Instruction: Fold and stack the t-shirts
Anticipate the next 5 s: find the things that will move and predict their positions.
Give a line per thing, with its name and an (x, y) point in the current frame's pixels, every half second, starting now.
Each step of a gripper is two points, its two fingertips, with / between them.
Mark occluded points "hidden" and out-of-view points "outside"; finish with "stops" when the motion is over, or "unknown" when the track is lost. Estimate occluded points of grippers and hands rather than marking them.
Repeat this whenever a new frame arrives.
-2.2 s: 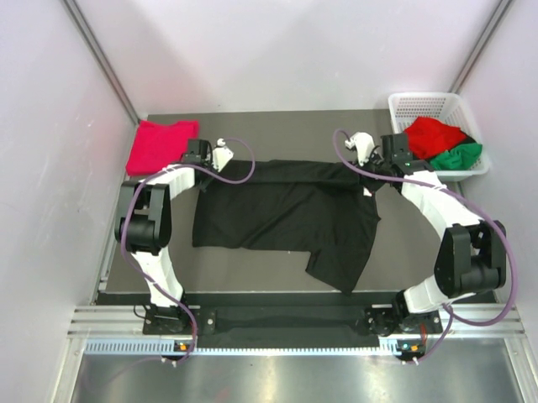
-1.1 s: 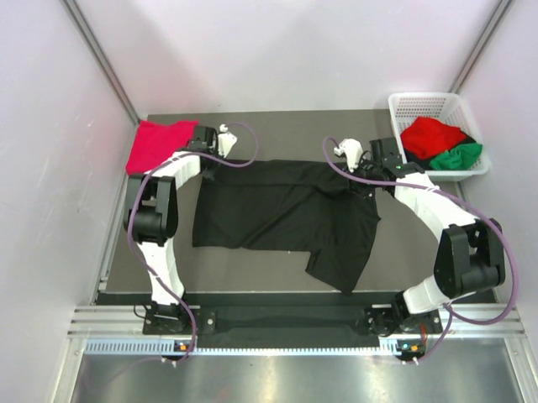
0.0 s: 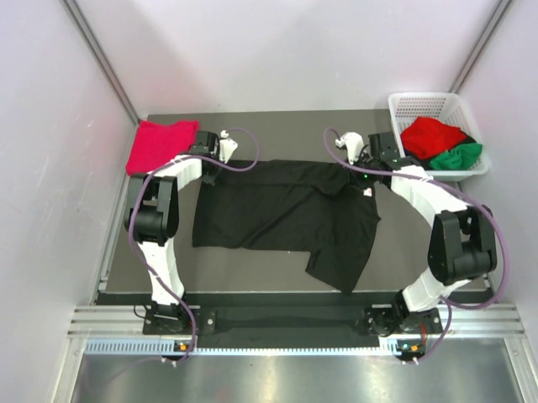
robot's right gripper: (352, 182)/(352, 182) (353, 163)/(361, 158) (335, 194)/(339, 190) (331, 196)/(334, 192) (328, 196)/(331, 192) (328, 194)/(328, 194) (323, 195)/(326, 191) (327, 200)/(330, 195) (328, 198)/(331, 194) (332, 193)/(332, 193) (317, 193)/(317, 193)

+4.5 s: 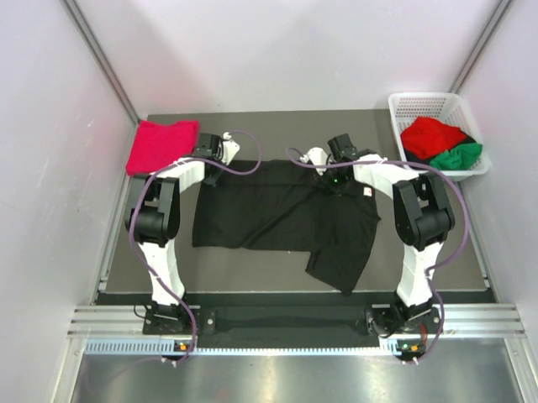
robot's right gripper: (332, 193)/(332, 193) (317, 194)/(317, 194) (330, 190)/(333, 187) (348, 189)/(352, 187) (341, 189)/(344, 187) (340, 190)/(343, 188) (342, 190)/(345, 189) (344, 190)/(344, 190) (345, 193)/(345, 193) (337, 216)/(340, 214) (357, 178)/(363, 175)

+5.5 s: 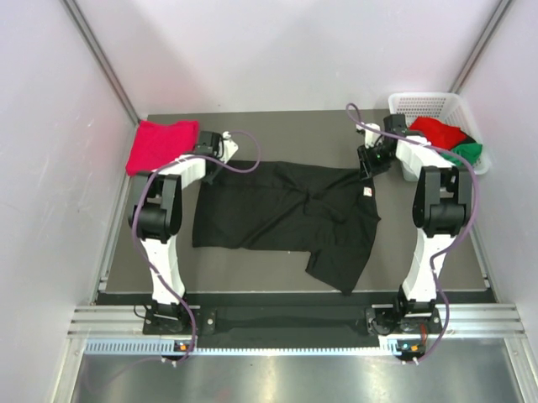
black t-shirt: (293, 214) (295, 212) (303, 205) (303, 205) (303, 205) (303, 205) (303, 205) (302, 203) (300, 201) stops
robot's left gripper: (204, 176)/(204, 176) (202, 170)/(202, 170) (207, 160)/(207, 160) (208, 158)/(211, 161) (209, 159)/(214, 162) (207, 148)/(214, 152) (209, 161)/(217, 164) (213, 164)/(213, 164) (213, 156)/(213, 156) (206, 142)/(208, 143) (194, 148)/(205, 155)
robot's right gripper: (361, 178)/(367, 176) (365, 168)/(370, 166) (367, 152)/(372, 149) (366, 152)/(371, 149) (366, 152)/(371, 149) (363, 153)/(369, 150) (362, 154)/(367, 151) (362, 154)/(366, 151) (363, 152)/(365, 151) (369, 148)/(374, 144) (370, 185)/(374, 179)

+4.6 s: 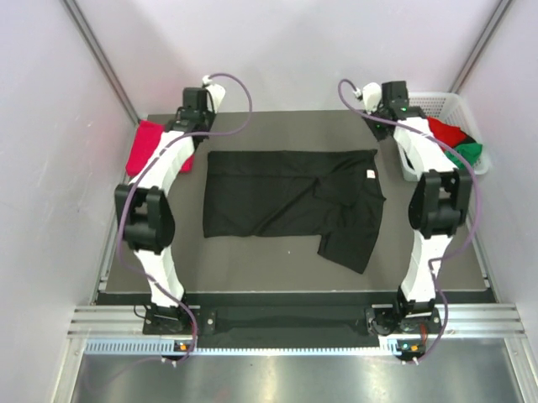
robot's left gripper: (196, 126)/(200, 128) (198, 168)/(207, 175) (195, 182)/(204, 188) (195, 181)/(204, 187) (194, 181)/(203, 187) (194, 183)/(202, 189) (205, 216)/(212, 225) (207, 229)/(213, 237) (208, 230)/(213, 239) (207, 235)/(208, 237) (207, 223)/(207, 223)
robot's right gripper: (376, 136)/(382, 132) (364, 217)/(366, 211) (357, 277)/(354, 270) (360, 276)/(357, 268) (362, 274)/(358, 265) (359, 268)/(359, 268) (363, 253)/(363, 253) (360, 252)/(360, 252) (359, 250)/(359, 250) (359, 249)/(359, 249) (376, 208)/(376, 208)

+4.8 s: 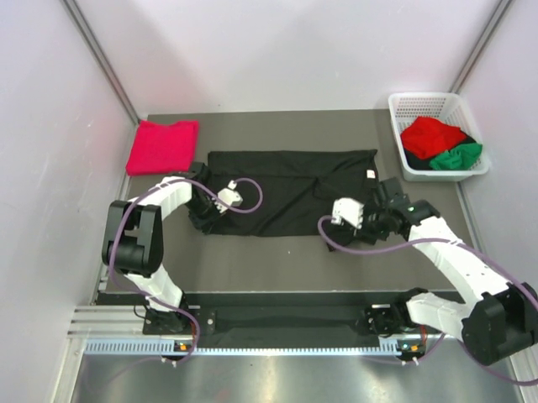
black t-shirt: (297, 196) (295, 187) (295, 181) stops
robot's left gripper: (207, 233)/(207, 233) (209, 200)/(209, 200) (211, 184)/(211, 184) (206, 175)/(208, 179) (209, 169)/(213, 175) (215, 198)/(220, 203) (215, 198)/(219, 203) (214, 198)/(219, 203) (210, 177)/(219, 189) (210, 192)/(214, 204) (211, 199)/(211, 201)
robot's right gripper: (369, 229)/(369, 229) (377, 190)/(377, 190) (370, 161)/(370, 161) (361, 150)/(363, 146) (368, 165)/(374, 159) (368, 181)/(372, 178) (337, 184)/(340, 181) (329, 167)/(332, 164) (308, 151)/(312, 146) (329, 157)/(333, 153) (332, 159)/(336, 154)

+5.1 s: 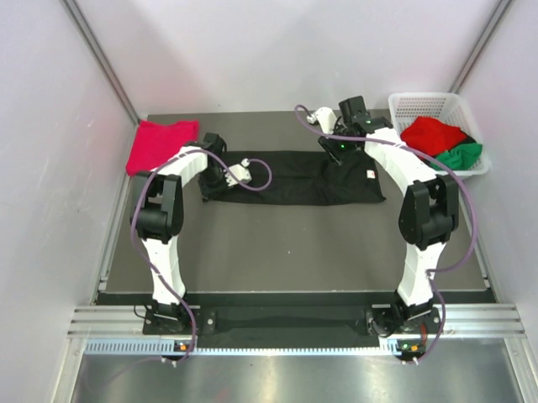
black t-shirt: (294, 177) (293, 190) (293, 207) (293, 218) (293, 218) (294, 218) (294, 218) (294, 217) (298, 211) stops
robot's left gripper: (211, 200)/(211, 200) (217, 228)/(217, 228) (246, 271)/(246, 271) (269, 283)/(269, 283) (289, 282)/(289, 282) (290, 285)/(290, 285) (290, 286)/(290, 286) (289, 287)/(289, 287) (308, 279)/(308, 279) (324, 265)/(327, 279) (258, 120)/(271, 126)
robot's right gripper: (333, 160)/(337, 155) (361, 167)/(366, 164) (354, 186)/(358, 183) (344, 176)/(348, 174) (339, 171)/(344, 169) (364, 167)/(372, 165) (360, 181)/(367, 181) (357, 169)/(359, 169) (340, 154)/(340, 154) (326, 144)/(332, 145) (343, 151)/(354, 151)

